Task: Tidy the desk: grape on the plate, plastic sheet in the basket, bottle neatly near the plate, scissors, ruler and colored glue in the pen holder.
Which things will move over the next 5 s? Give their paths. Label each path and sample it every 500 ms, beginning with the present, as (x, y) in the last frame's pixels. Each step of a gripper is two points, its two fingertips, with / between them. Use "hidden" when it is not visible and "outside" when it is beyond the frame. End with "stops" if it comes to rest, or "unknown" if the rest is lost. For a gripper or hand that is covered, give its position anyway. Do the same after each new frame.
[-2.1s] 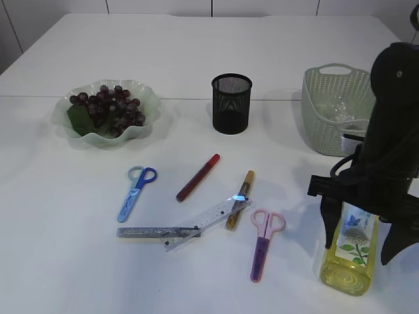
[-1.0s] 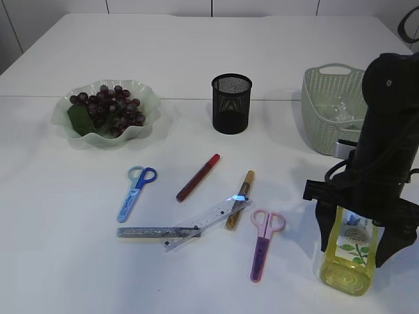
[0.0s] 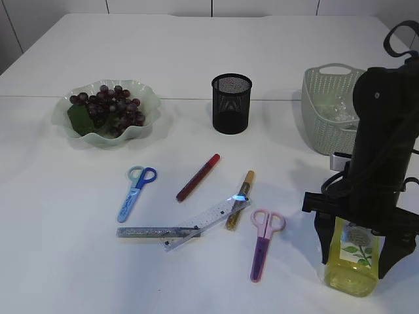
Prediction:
bottle of yellow tea: (359, 228) (358, 225) (357, 224) (355, 222) (352, 213) (351, 188) (350, 133) (314, 122) (262, 91) (241, 75) (237, 66)
robot's left gripper: outside outside outside outside outside outside outside outside (5, 16)/(27, 7) (74, 30)/(85, 20) (117, 47)/(121, 33)
robot's right gripper: (329, 262)/(379, 273) (328, 263)/(376, 273) (335, 262)/(374, 269) (336, 261)/(371, 267) (333, 254)/(366, 254) (347, 245)/(378, 241) (338, 188)/(369, 185) (302, 187)/(328, 183) (253, 168)/(271, 158) (230, 157)/(241, 145) (225, 153)/(235, 140)

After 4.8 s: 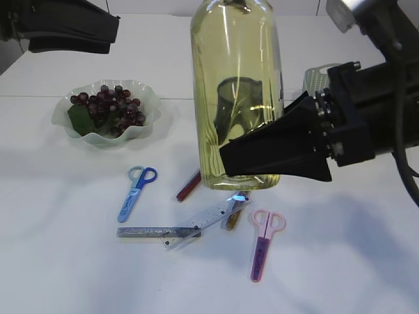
bottle of yellow tea: (237, 73) (237, 56) (238, 39) (232, 42) (219, 72) (218, 76) (218, 78) (219, 79) (220, 82) (221, 85) (220, 85)
robot's left gripper: (108, 41)/(113, 30) (127, 38)/(131, 17) (156, 18)/outside (155, 23)/(158, 1) (154, 28)/(158, 8) (159, 32)/(162, 10) (182, 48)/(187, 26) (198, 65)/(205, 44) (221, 68)/(229, 47) (232, 79)/(240, 57) (239, 82)/(248, 62)
robot's right gripper: (228, 160)/(237, 146) (214, 114)/(225, 111) (214, 110)/(225, 108) (212, 97)/(223, 99) (204, 147)/(214, 145) (202, 154)/(212, 151) (202, 154)/(212, 151) (203, 157)/(212, 153) (203, 158)/(213, 154) stops

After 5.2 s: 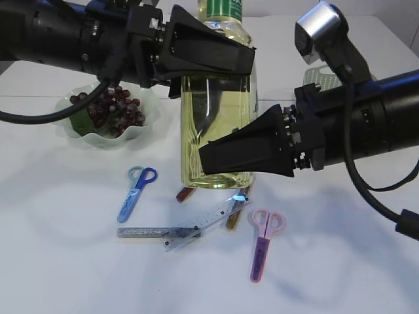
bottle of yellow tea: (219, 85) (219, 84) (219, 82) (219, 81) (220, 79) (221, 80) (221, 80) (221, 81) (220, 86) (212, 89) (198, 85)
robot's left gripper: (239, 81)/(248, 63) (240, 80)/(248, 64) (241, 77)/(248, 60) (242, 75)/(248, 59) (242, 73)/(249, 57) (242, 73)/(249, 56) (242, 74)/(249, 56) (242, 74)/(249, 57) (241, 79)/(248, 62) (238, 85)/(246, 70) (220, 86)/(228, 73)
robot's right gripper: (205, 160)/(215, 156) (205, 160)/(215, 155) (205, 159)/(214, 154) (203, 159)/(215, 154) (201, 156)/(216, 152) (201, 155)/(216, 154) (202, 155)/(216, 154) (200, 154)/(217, 155) (201, 156)/(218, 159) (204, 162)/(224, 164) (204, 160)/(225, 164)

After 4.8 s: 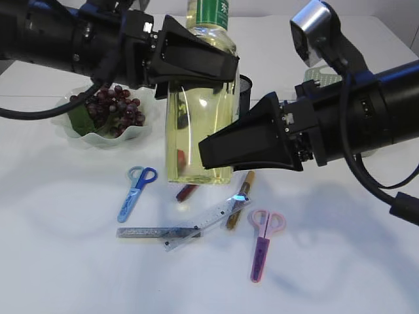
bottle of yellow tea: (204, 86) (189, 83) (174, 81) (166, 80) (159, 82) (129, 100) (78, 124) (31, 135) (5, 131) (0, 122) (0, 110)
robot's left gripper: (227, 82)/(234, 67) (215, 88)/(223, 77) (190, 76)/(197, 63) (189, 76)/(197, 64) (187, 79)/(195, 67) (151, 98)/(160, 89) (100, 124)/(116, 123) (29, 137)/(56, 140) outside/(11, 138) outside/(10, 118) outside/(8, 100)
robot's right gripper: (204, 160)/(225, 163) (205, 164)/(226, 166) (221, 196)/(244, 194) (277, 213)/(306, 205) (369, 223)/(409, 208) (378, 221)/(418, 205) (382, 220)/outside (383, 220)/outside stops

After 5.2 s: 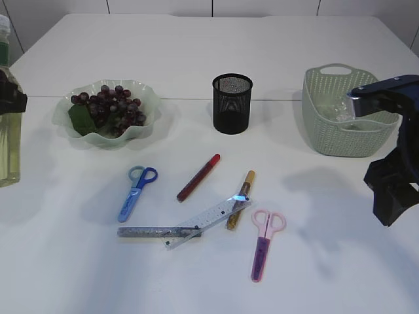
bottle of yellow tea: (0, 106) (18, 100) (36, 94) (45, 103) (50, 105) (50, 103) (55, 113) (66, 133) (71, 134) stops
robot's left gripper: outside/(16, 101) (10, 99)/(40, 100) (29, 83)/(58, 85) (43, 93)/(70, 94) (44, 94)/(71, 95) (44, 93)/(71, 94) (48, 100)/(74, 102) (62, 129)/(86, 130) (69, 122)/(93, 124) stops
robot's right gripper: (386, 219)/outside (364, 183)/(403, 168) (374, 151)/(415, 135) (357, 139)/(396, 121) (400, 130)/outside outside outside outside stops

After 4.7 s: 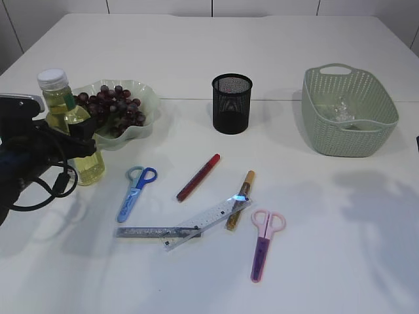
robot's left gripper: (67, 122)/(95, 124) (64, 123)/(92, 126) (60, 123)/(91, 126) (56, 120)/(89, 122) (50, 111)/(84, 113) (45, 94)/(80, 97) (25, 59)/(62, 62) outside/(35, 51) outside outside outside

